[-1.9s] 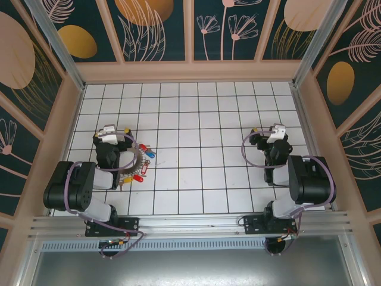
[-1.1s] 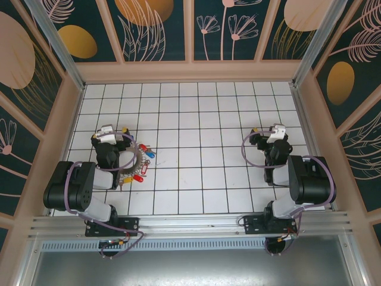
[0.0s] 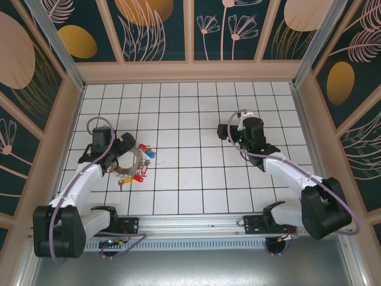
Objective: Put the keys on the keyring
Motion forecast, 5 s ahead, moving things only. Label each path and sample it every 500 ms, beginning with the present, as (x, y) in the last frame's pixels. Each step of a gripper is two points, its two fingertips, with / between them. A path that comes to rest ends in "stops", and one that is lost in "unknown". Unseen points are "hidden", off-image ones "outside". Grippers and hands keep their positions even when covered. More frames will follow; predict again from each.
large metal keyring with tagged keys: (127, 160) (127, 160) (129, 159) (135, 158) (154, 157) (173, 157) stops
robot's left gripper: (112, 151)/(129, 140) (134, 158)/(147, 147) (142, 156)/(155, 147) (138, 159)/(152, 149) (156, 153)/(167, 142) (196, 142)/(204, 130) (161, 108)/(175, 101) (132, 129)/(152, 128) (131, 130)/(151, 130) stops
robot's right gripper: (222, 125)/(239, 126) (215, 130)/(233, 131) (216, 129)/(234, 130) (216, 129)/(233, 131) (222, 129)/(239, 133) (234, 134)/(248, 140) (201, 161)/(211, 152) (190, 168)/(193, 157) (190, 161)/(192, 153) stops

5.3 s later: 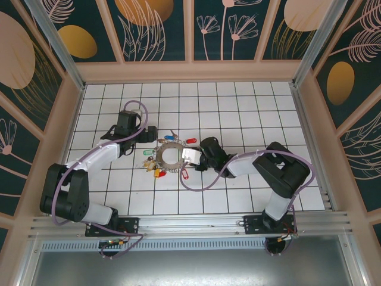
large metal keyring with tagged keys: (171, 156) (171, 156) (172, 155) (173, 155) (173, 154) (181, 163) stops
robot's left gripper: (132, 131)/(152, 131) (132, 132)/(152, 132) (132, 132)/(152, 132) (132, 131)/(152, 131) (137, 130)/(156, 131) (149, 130)/(165, 136) (153, 133)/(167, 142) (153, 133)/(167, 142) (152, 133)/(167, 142) (152, 132)/(166, 141) (149, 131)/(164, 137)
robot's right gripper: (190, 159)/(191, 153) (190, 162)/(190, 156) (189, 161)/(189, 156) (189, 156)/(189, 156) (190, 152)/(190, 152) (197, 167)/(197, 167) (199, 171)/(201, 169) (196, 167)/(198, 161) (196, 175)/(200, 166) (194, 175)/(198, 165) (198, 175)/(201, 165)

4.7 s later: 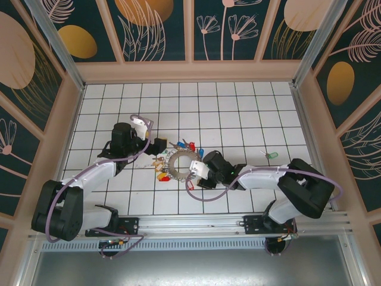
large metal keyring with tagged keys: (183, 164) (182, 164) (186, 162) (187, 162) (187, 162) (188, 161) (188, 160) (189, 158) (187, 157) (190, 160) (186, 162)
robot's left gripper: (151, 132)/(166, 139) (149, 131)/(164, 137) (149, 131)/(164, 137) (151, 132)/(165, 137) (152, 131)/(166, 138) (152, 131)/(166, 138) (153, 131)/(166, 138) (163, 136)/(173, 150) (181, 136)/(182, 150) (185, 140)/(186, 152) (187, 147)/(187, 153)
robot's right gripper: (200, 180)/(203, 168) (198, 173)/(199, 167) (205, 166)/(206, 163) (208, 165)/(208, 164) (208, 165)/(210, 160) (207, 168)/(209, 161) (206, 161)/(206, 161) (208, 156)/(208, 156) (199, 147)/(199, 147) (195, 146)/(195, 146) (192, 150)/(192, 150)

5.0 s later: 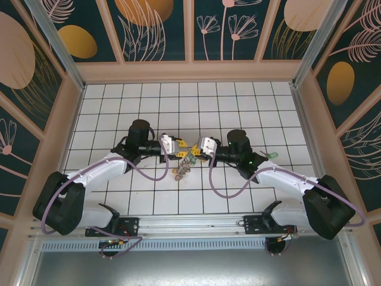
large metal keyring with tagged keys: (186, 162) (188, 162) (188, 163) (187, 155) (187, 151) (187, 151) (187, 152) (187, 152) (189, 151) (190, 148) (190, 147)
key with green tag: (270, 155) (270, 155) (270, 155) hidden hidden (270, 155) (269, 154) (268, 152) (252, 144) (214, 142) (196, 141)
robot's left gripper: (187, 147)/(187, 153) (187, 149)/(187, 153) (187, 151)/(187, 151) (186, 142)/(186, 142) (183, 136)/(183, 137) (184, 138)/(184, 138) (184, 139)/(184, 139) (184, 139)/(184, 140) (187, 137)/(187, 137) (187, 135)/(187, 136) (187, 133)/(187, 134)
robot's right gripper: (192, 150)/(192, 150) (191, 151)/(191, 151) (190, 151)/(190, 150) (196, 149)/(199, 139) (259, 124)/(270, 127) (270, 157)/(274, 161) (266, 154)/(270, 156) (271, 154)/(271, 154) (255, 130)/(256, 130) (214, 136)/(214, 136) (195, 139)/(195, 139)

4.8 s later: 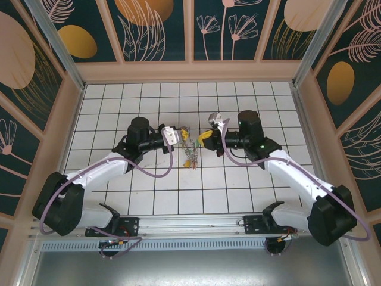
large metal keyring with tagged keys: (190, 147) (191, 146) (192, 144) (191, 144) (190, 143) (191, 144) (192, 144) (195, 146) (197, 149) (197, 150) (200, 153)
key with green tag: (197, 142) (194, 139) (190, 136) (190, 133) (192, 133) (193, 133) (193, 133) (196, 134) (200, 137) (200, 137) (202, 140)
robot's left gripper: (187, 134)/(187, 135) (188, 134)/(188, 135) (189, 132)/(189, 132) (188, 131)/(189, 131) (188, 132)/(188, 132) (188, 131)/(188, 131) (190, 129)/(190, 130) (192, 132)/(192, 133) (196, 136)/(196, 136) (196, 136)/(197, 136) (200, 135)/(200, 140)
robot's right gripper: (199, 139)/(199, 139) (193, 135)/(193, 135) (192, 131)/(192, 131) (191, 128)/(191, 128) (194, 126)/(194, 126) (193, 128)/(193, 128) (204, 126)/(206, 124) (201, 135)/(203, 128) (202, 139)/(203, 131) (201, 138)/(201, 135) (203, 140)/(203, 140)

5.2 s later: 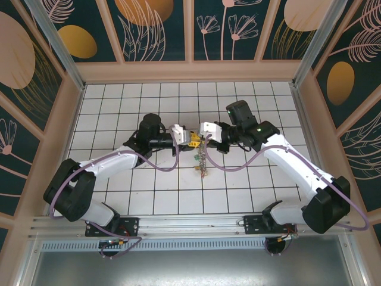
robot's right gripper: (203, 141)/(203, 141) (203, 141)/(203, 141) (203, 141)/(203, 141) (210, 140)/(211, 133) (206, 142)/(207, 135) (204, 141)/(204, 140) (207, 143)/(207, 143) (205, 142)/(205, 142) (205, 143)/(205, 141) (208, 145)/(209, 140) (208, 143)/(208, 141)

